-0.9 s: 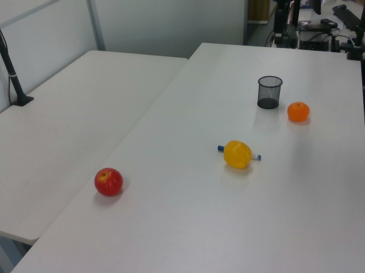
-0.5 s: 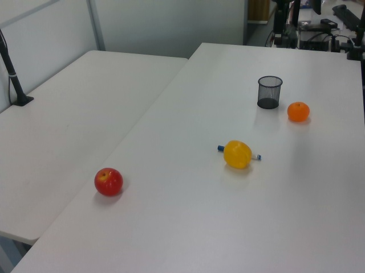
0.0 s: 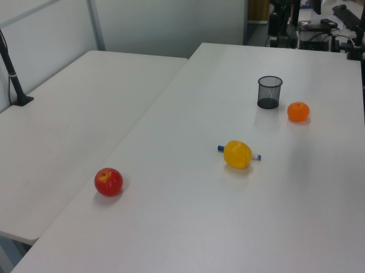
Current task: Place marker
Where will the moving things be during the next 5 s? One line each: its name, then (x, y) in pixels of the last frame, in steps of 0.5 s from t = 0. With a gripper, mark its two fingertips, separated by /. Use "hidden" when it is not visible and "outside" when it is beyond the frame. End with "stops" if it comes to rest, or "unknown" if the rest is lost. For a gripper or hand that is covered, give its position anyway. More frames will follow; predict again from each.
white marker with blue cap: (240, 153) (240, 153) (240, 153) (240, 153) (240, 153) (239, 153) (239, 153) (240, 152) (244, 140) (255, 109) (267, 79)
gripper: (281, 35)/(273, 47) (267, 52)/(258, 64) (252, 85)/(242, 99) (244, 109)/(235, 123) (237, 127)/(226, 141) (229, 138)/(221, 148) (228, 140)/(221, 149) (226, 145)/(223, 148) (224, 141)/(222, 143) (237, 107)/(235, 109) (251, 76)/(248, 78)

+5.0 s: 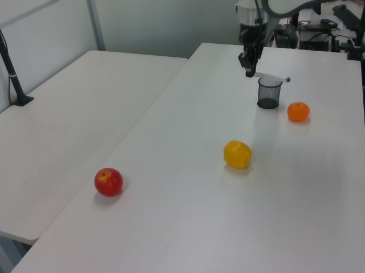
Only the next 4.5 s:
white marker with blue cap: (268, 76) (274, 54) (267, 51) (266, 65) (264, 71) (263, 74) (266, 85) (267, 89) stops
gripper: (252, 73)/(249, 76) (260, 50)/(257, 52) (254, 43)/(252, 44) (254, 57)/(251, 59) (252, 65)/(250, 66) (252, 64)/(249, 67) (256, 61)/(245, 69) (249, 60)/(237, 70) (250, 53)/(240, 65) (280, 47)/(273, 60)

